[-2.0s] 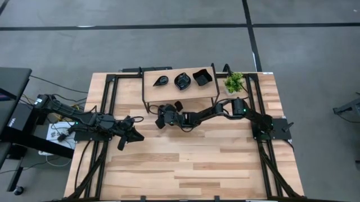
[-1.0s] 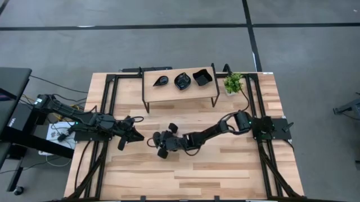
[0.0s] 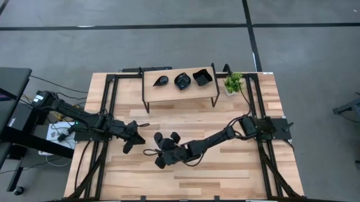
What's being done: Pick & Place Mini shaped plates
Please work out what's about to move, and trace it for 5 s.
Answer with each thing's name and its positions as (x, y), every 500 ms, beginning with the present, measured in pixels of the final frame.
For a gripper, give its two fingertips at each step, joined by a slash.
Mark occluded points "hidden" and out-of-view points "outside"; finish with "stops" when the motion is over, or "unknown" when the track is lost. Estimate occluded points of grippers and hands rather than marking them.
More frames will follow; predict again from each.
robot's left gripper: (145, 142)/(145, 143) (145, 143)/(145, 144) (145, 143)/(145, 144) (145, 143)/(145, 144) (147, 139)/(147, 141) (149, 137)/(149, 140) (149, 129)/(150, 133) (150, 128)/(150, 132) (151, 128)/(152, 132) (152, 128)/(152, 132) (155, 128)/(155, 133)
robot's right gripper: (155, 149)/(159, 144) (156, 149)/(162, 143) (163, 142)/(169, 136) (177, 134)/(182, 128) (184, 134)/(189, 128) (192, 140)/(195, 135) (182, 143)/(184, 139) (176, 147)/(177, 143) (174, 142)/(176, 138) (173, 137)/(174, 133) (171, 138)/(172, 134)

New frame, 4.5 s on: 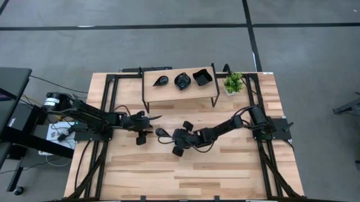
robot's left gripper: (152, 128)/(152, 132) (155, 128)/(155, 133) (157, 129)/(157, 133) (156, 131)/(156, 135) (156, 128)/(156, 133) (157, 131)/(156, 135) (157, 127)/(156, 134) (157, 129)/(156, 136) (158, 128)/(158, 136) (163, 127)/(162, 135) (159, 128)/(159, 136)

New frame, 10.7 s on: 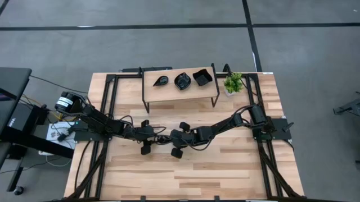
robot's left gripper: (158, 136)/(158, 142) (158, 136)/(158, 142) (158, 136)/(159, 142) (158, 136)/(159, 142) (156, 136)/(156, 142) (146, 134)/(146, 140) (135, 138)/(135, 144) stops
robot's right gripper: (171, 141)/(171, 140) (177, 140)/(177, 140) (171, 144)/(171, 144) (168, 145)/(168, 144) (166, 144)/(167, 136) (163, 145)/(166, 134) (162, 144)/(164, 134) (161, 143)/(164, 132) (161, 145)/(163, 135) stops

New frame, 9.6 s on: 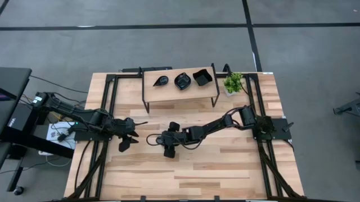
black teardrop-shaped mini plate: (163, 140) (163, 140) (163, 140) (161, 139) (158, 138) (156, 138) (153, 137) stops
robot's right gripper: (162, 144)/(164, 136) (162, 144)/(164, 137) (162, 144)/(164, 137) (162, 144)/(164, 137) (159, 142)/(160, 135) (157, 141)/(158, 134) (152, 140)/(154, 133) stops

